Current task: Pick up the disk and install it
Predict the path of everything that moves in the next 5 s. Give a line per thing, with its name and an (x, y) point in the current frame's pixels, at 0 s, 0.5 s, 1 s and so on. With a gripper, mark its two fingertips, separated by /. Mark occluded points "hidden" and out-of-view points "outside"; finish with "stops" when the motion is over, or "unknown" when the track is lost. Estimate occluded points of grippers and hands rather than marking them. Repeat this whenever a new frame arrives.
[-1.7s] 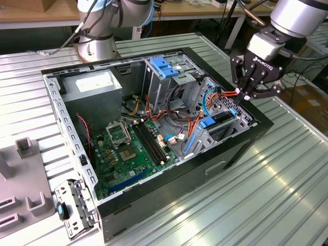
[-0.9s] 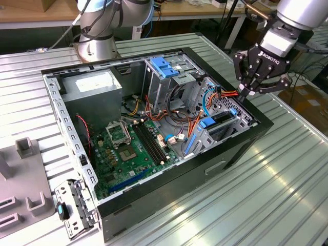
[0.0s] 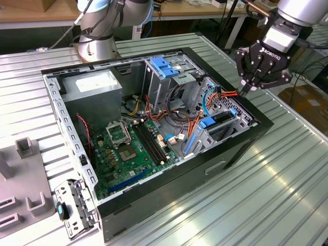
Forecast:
gripper: (243, 92)/(244, 92) (241, 87)/(243, 88) (237, 85)/(245, 89) (237, 86)/(245, 90) (236, 87)/(244, 91) stops

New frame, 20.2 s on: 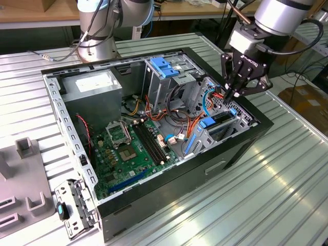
black SATA power cable connector: (226, 100) (225, 103) (225, 104) (225, 106) (225, 107) stops
gripper: (228, 98)/(230, 100) (227, 99)/(229, 101) (226, 101)/(228, 103) (227, 104)/(229, 106) (226, 105)/(228, 107) (225, 107)/(227, 109) stops

